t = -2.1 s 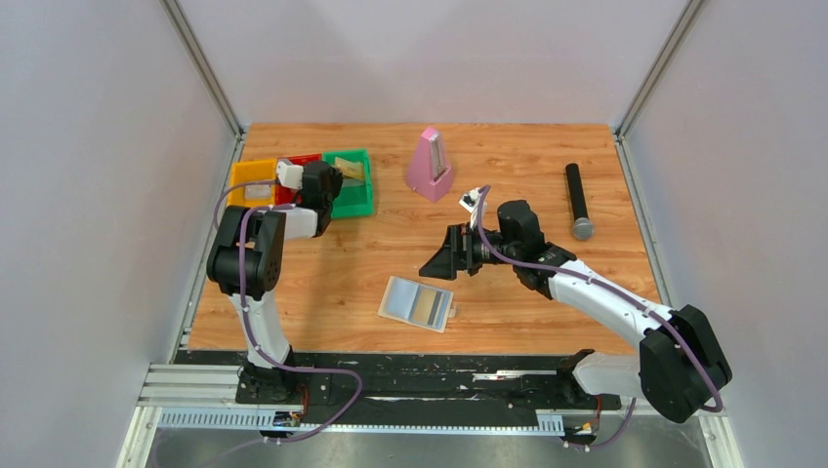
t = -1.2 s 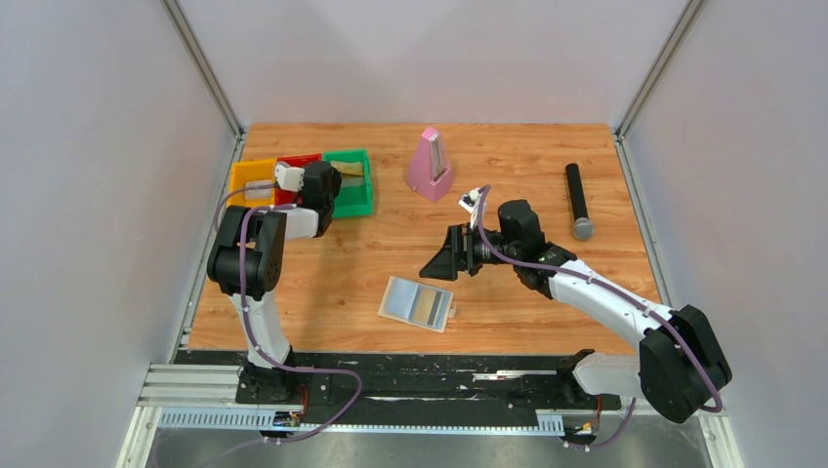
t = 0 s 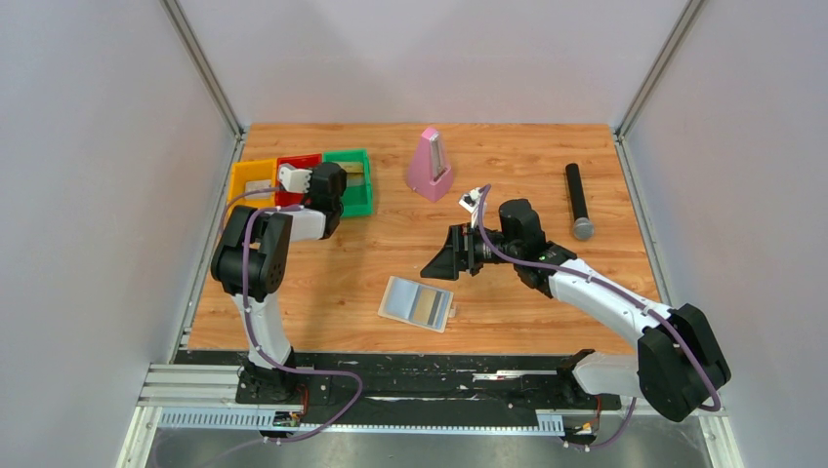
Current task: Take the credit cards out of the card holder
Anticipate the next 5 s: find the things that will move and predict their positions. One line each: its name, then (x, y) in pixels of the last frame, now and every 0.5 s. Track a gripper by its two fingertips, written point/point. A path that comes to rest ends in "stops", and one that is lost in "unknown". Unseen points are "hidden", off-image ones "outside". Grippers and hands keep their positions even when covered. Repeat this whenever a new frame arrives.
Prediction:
robot's left gripper: (335, 170)/(336, 167) (336, 177)/(338, 167) (334, 179)/(338, 166) (334, 172)/(343, 160) (352, 226)/(364, 220) (386, 283)/(397, 280) (384, 305)/(394, 303) (389, 307)/(390, 307) (391, 312)/(391, 312) stops
robot's right gripper: (421, 272)/(437, 265) (422, 272)/(438, 265) (422, 271)/(438, 265) (425, 271)/(444, 273) (435, 279)/(446, 284) (426, 301)/(441, 308) (427, 305)/(439, 311) (427, 304)/(439, 309) (426, 299)/(438, 304) (420, 294)/(431, 299) (411, 294)/(420, 299)

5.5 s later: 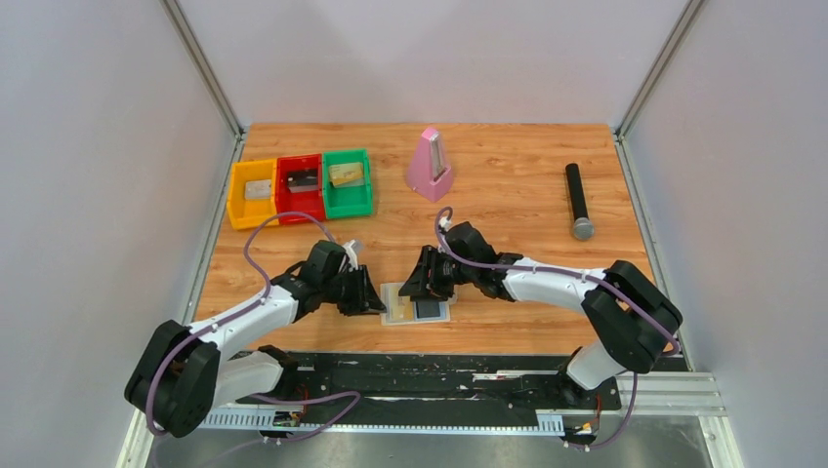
robot's right gripper: (400, 292)/(410, 296) (405, 293)/(413, 296) (406, 295)/(413, 297) (407, 297)/(414, 299) (408, 298)/(409, 299) (414, 301)/(415, 301) stops

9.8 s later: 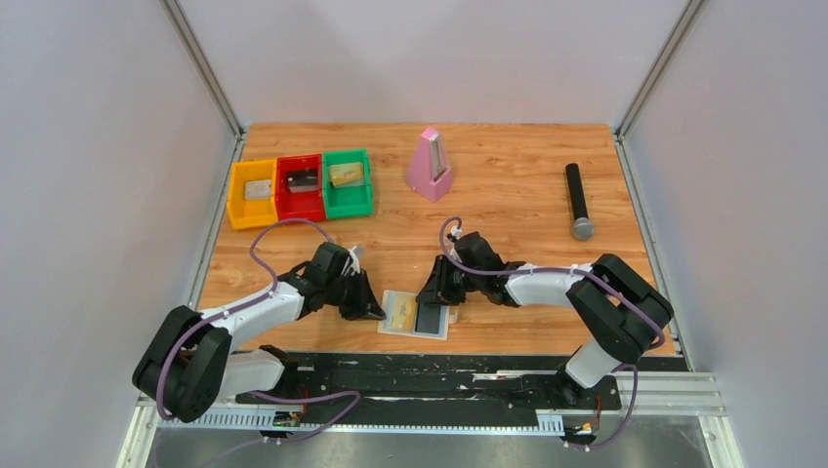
gold credit card: (405, 313) (405, 314) (405, 314) (411, 311) (427, 301) (434, 273) (440, 257) (436, 262) stops
robot's left gripper: (384, 316)/(385, 316) (388, 317)/(389, 317) (389, 317)/(389, 317) (389, 317)/(389, 317) (388, 315)/(393, 313) (398, 283)/(407, 279) (406, 273)/(413, 269) (415, 268)/(420, 265) (421, 267)/(421, 267) (424, 286)/(424, 286) (421, 290)/(423, 290)
robot's right gripper: (417, 298)/(423, 300) (412, 297)/(419, 299) (412, 299)/(417, 300) (419, 298)/(421, 298) (437, 288)/(438, 289) (450, 264)/(450, 265) (459, 252)/(459, 253) (453, 257)/(453, 258) (447, 265)/(453, 270) (449, 273)/(462, 272) (447, 284)/(448, 283)

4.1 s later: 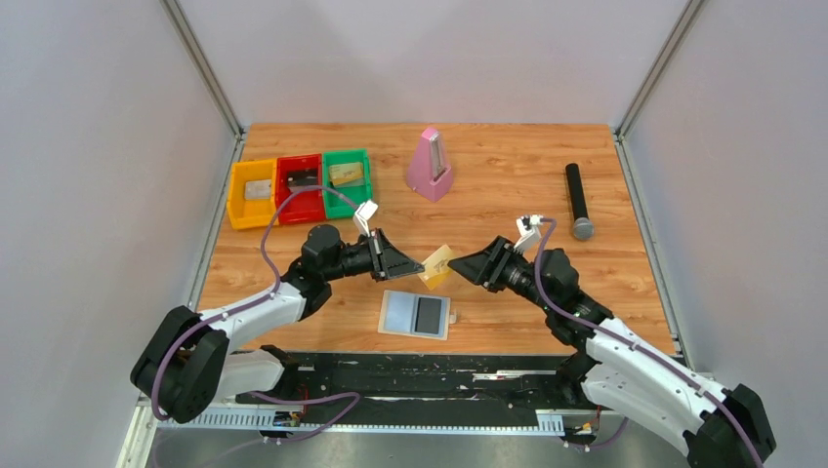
gold credit card: (437, 266) (436, 264) (435, 263) (434, 260) (435, 252) (428, 238) (380, 194) (348, 167) stops
robot's left gripper: (423, 267)/(423, 267) (424, 287)/(424, 287) (418, 285)/(421, 285) (409, 260)/(412, 260) (414, 257)/(415, 255) (416, 252)/(416, 252) (371, 204)/(371, 204) (336, 172)/(336, 172) stops
robot's right gripper: (450, 262)/(459, 265) (447, 279)/(457, 277) (447, 280)/(447, 279) (448, 250)/(448, 250) (450, 242)/(450, 242) (449, 242)/(451, 246) (455, 248)/(467, 256) (461, 248)/(475, 255) stops

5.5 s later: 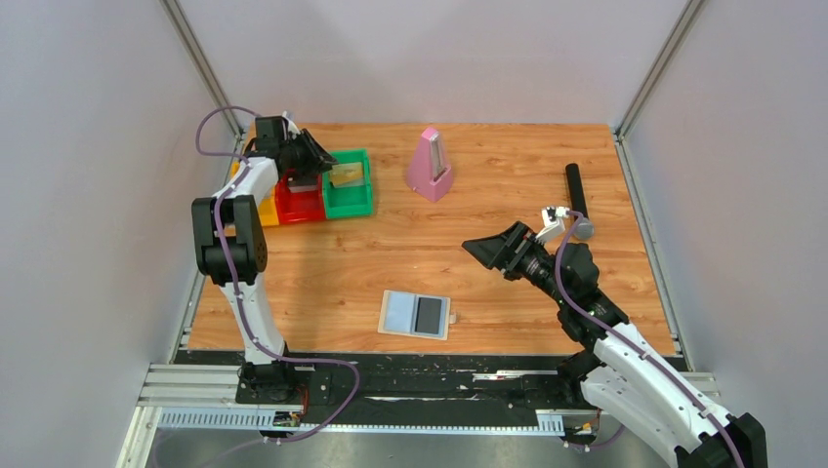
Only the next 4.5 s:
robot's left gripper: (331, 166)/(336, 161) (331, 175)/(335, 171) (370, 234)/(375, 232) (385, 285)/(389, 284) (394, 297)/(398, 296) (399, 304)/(403, 303) (407, 314)/(410, 313) (411, 316)/(415, 315) (412, 316)/(412, 316) (406, 316)/(406, 316)
robot's right gripper: (465, 243)/(482, 251) (460, 247)/(480, 258) (450, 283)/(460, 288) (425, 301)/(436, 305) (428, 308)/(437, 312) stops

